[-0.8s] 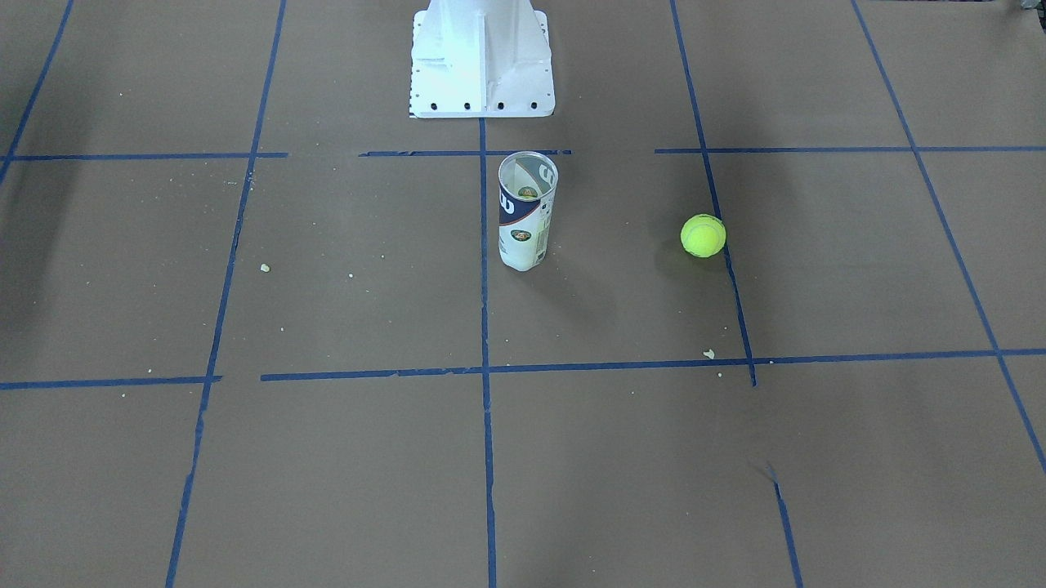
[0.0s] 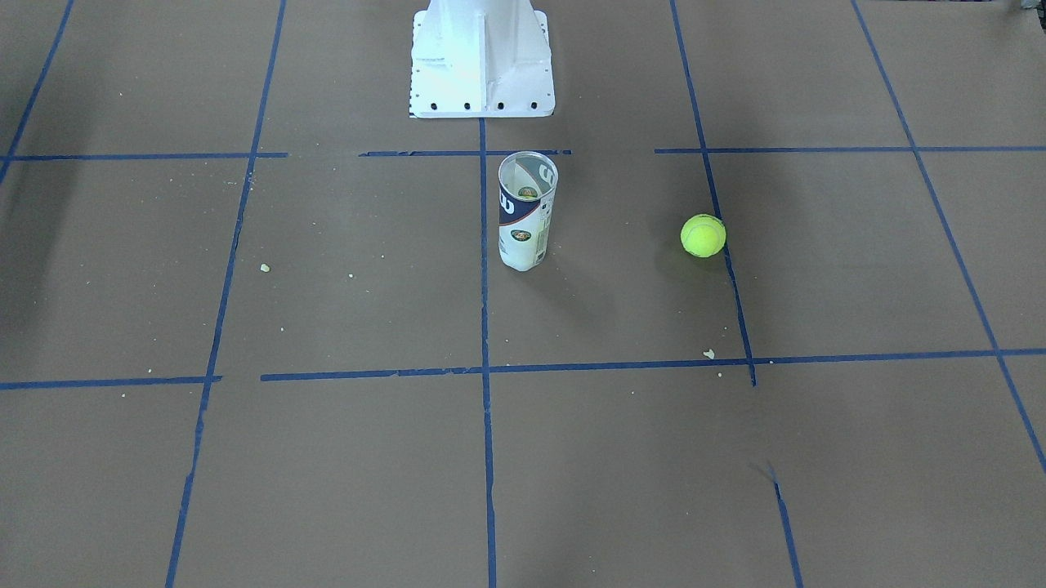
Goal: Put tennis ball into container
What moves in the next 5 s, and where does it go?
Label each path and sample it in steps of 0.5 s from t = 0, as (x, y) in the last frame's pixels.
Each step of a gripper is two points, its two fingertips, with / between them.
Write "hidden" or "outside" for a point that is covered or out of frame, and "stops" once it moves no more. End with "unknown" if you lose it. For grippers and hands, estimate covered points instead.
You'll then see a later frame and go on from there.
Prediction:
yellow tennis ball: (703, 235) (703, 235) (703, 235) (703, 235) (703, 235) (703, 235) (703, 235) (701, 225) (699, 213) (683, 192) (627, 154)
robot's left gripper: outside outside outside/(1015, 221) (914, 240)/(855, 229) (798, 224)/(743, 221) (744, 226)/(692, 227) (734, 236)/(683, 239) (720, 243)/(683, 245) (715, 232)/(678, 233) (708, 207)/(667, 209) (643, 158)/(596, 160)

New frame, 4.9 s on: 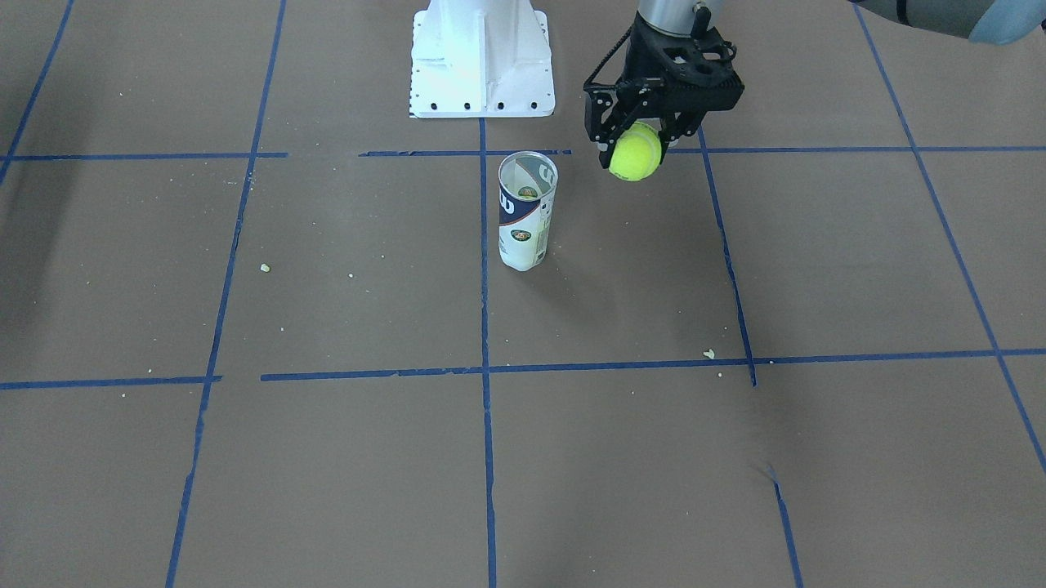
yellow tennis ball: (634, 154) (585, 154) (538, 154) (534, 165) (529, 177) (526, 186) stops
robot's left gripper: (653, 165)/(607, 168) (582, 149)/(535, 156) (560, 158)/(514, 167) (567, 155)/(504, 168) (592, 165)/(524, 172) (752, 234)/(678, 228) (1012, 261)/(933, 248) outside outside outside outside

